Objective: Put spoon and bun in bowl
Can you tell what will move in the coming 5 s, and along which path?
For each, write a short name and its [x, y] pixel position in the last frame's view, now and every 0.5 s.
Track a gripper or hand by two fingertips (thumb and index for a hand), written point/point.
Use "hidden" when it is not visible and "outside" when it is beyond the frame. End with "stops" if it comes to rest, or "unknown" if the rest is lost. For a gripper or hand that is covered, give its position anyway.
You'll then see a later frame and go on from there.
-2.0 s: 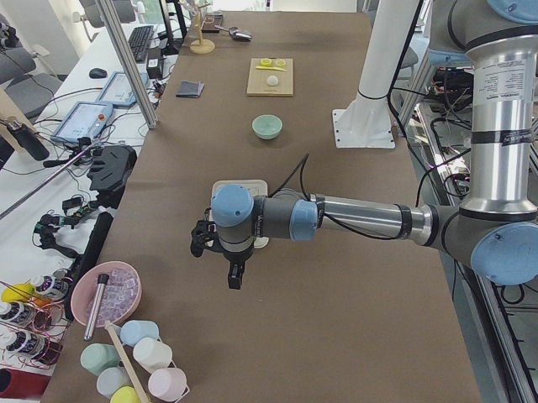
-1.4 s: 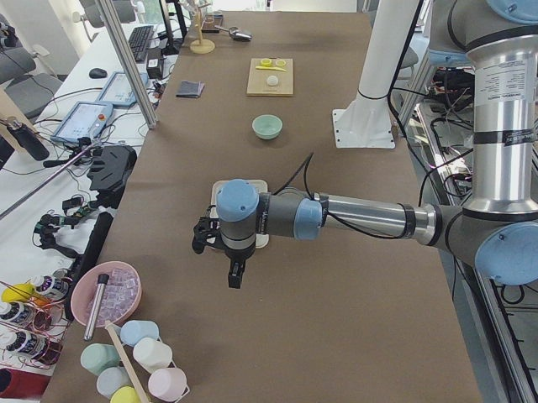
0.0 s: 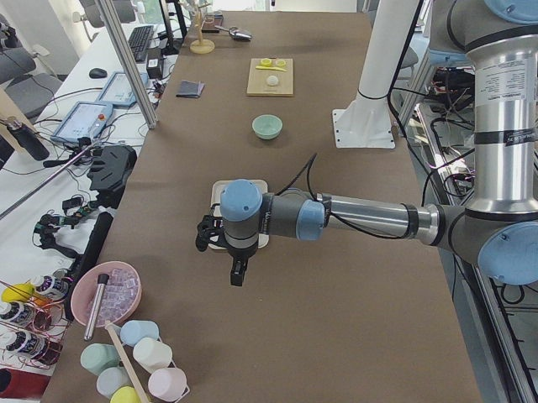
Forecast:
white spoon: hidden hidden [240, 201] [240, 201] [240, 201] [240, 201] [243, 179] [247, 144] [256, 129] [261, 125] [262, 128]
bystander's hand: outside outside outside outside outside [45, 61]/[53, 68] [33, 48]/[40, 54] [17, 30]/[22, 34] outside outside outside
robot's left gripper: [239, 280]/[246, 250] [229, 247]/[234, 224] [220, 213]/[226, 193] [219, 204]/[224, 188] [229, 205]/[233, 192] [232, 205]/[234, 198] [233, 186]/[234, 183] [242, 144]/[243, 141] [253, 126]/[253, 123] [255, 125]/[255, 119] [253, 130]/[254, 114]
robot's right gripper: [273, 4]/outside [273, 4]/outside [271, 16]/[267, 11] [270, 36]/[268, 29] [271, 41]/[269, 35] [271, 42]/[269, 35] [269, 45]/[268, 38] [271, 55]/[269, 47] [273, 60]/[270, 52] [272, 64]/[270, 56] [273, 75]/[270, 68]

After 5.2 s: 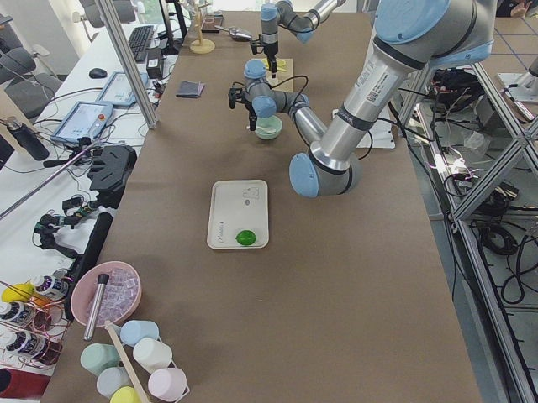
white bun: [272, 81] [272, 81] [272, 82] [271, 94] [271, 107] [270, 118] [270, 119] stops
robot's left gripper: [253, 130]/[254, 114] [252, 131]/[253, 115] [251, 131]/[252, 114] [247, 146]/[250, 128] [241, 167]/[246, 149] [239, 169]/[244, 151] [227, 185]/[235, 167] [214, 217]/[227, 196] [210, 250]/[228, 226] [237, 269]/[252, 243] [231, 281]/[246, 254]
robot's right gripper: [273, 77]/[271, 70] [276, 79]/[273, 74] [273, 77]/[273, 76] [269, 87]/[269, 86] [269, 110]/[269, 109] [268, 112]/[268, 106] [259, 84]/[259, 76] [255, 48]/[253, 41] [259, 24]/[256, 17] [260, 12]/[257, 6] [265, 10]/[262, 3]

